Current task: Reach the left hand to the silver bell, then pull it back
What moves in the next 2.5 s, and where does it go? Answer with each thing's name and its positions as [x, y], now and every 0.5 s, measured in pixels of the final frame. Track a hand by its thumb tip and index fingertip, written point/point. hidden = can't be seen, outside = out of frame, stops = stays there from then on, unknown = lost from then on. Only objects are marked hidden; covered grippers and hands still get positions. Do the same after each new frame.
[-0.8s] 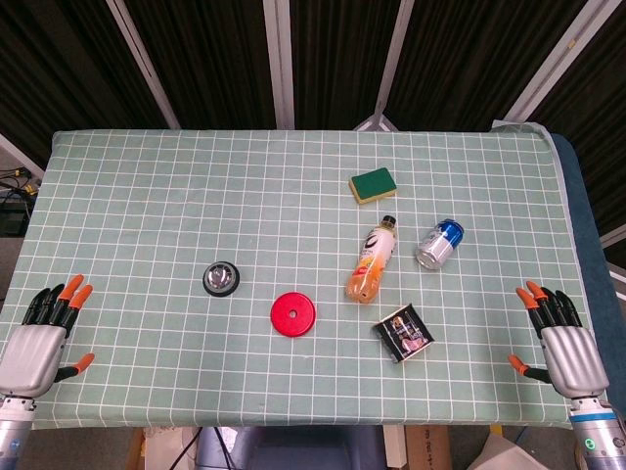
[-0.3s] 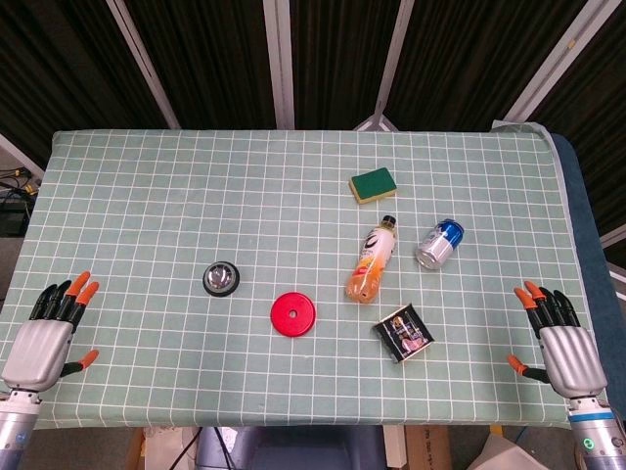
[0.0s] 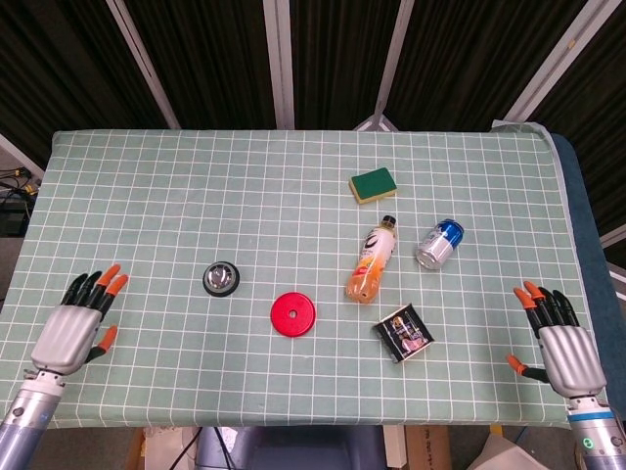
left robot hand: [114, 327]/[126, 276] [163, 312]/[181, 268] [195, 305]/[216, 264] [198, 306]/[219, 266] [201, 304]/[218, 241] [111, 343]/[114, 274]

